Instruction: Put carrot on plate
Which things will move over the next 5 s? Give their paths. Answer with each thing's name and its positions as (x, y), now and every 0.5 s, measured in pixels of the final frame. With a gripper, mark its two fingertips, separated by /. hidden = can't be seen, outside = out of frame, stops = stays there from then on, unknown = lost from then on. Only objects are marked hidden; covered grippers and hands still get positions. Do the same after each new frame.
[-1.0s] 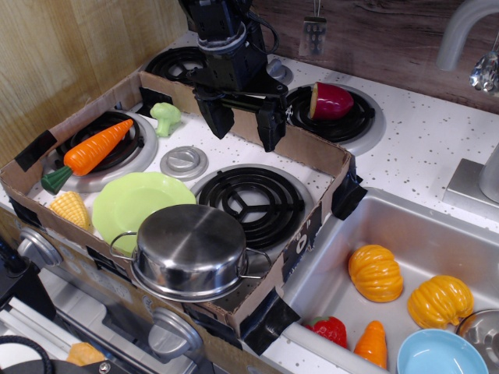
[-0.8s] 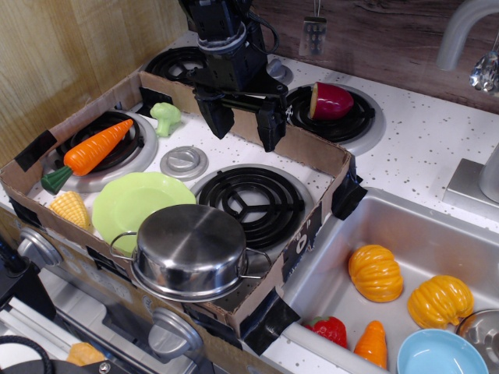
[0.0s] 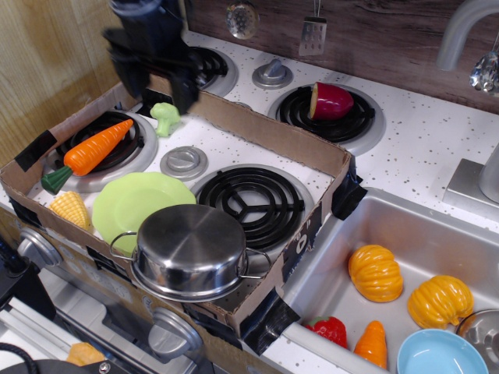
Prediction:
orange carrot with green stem: (90, 153) (90, 153) (90, 153) (90, 153) (89, 158) (83, 160) (76, 121) (99, 111) (114, 157) (104, 179) (126, 193)
black robot gripper: (136, 98)/(183, 114) (80, 109)/(131, 129) (51, 120)/(102, 141) (62, 137)/(109, 154) (73, 154)/(114, 166) (75, 151)/(105, 161) (73, 105)/(101, 120) (96, 97)/(124, 110) (110, 143)/(140, 155) (100, 164)/(130, 177) (123, 179)/(152, 192)

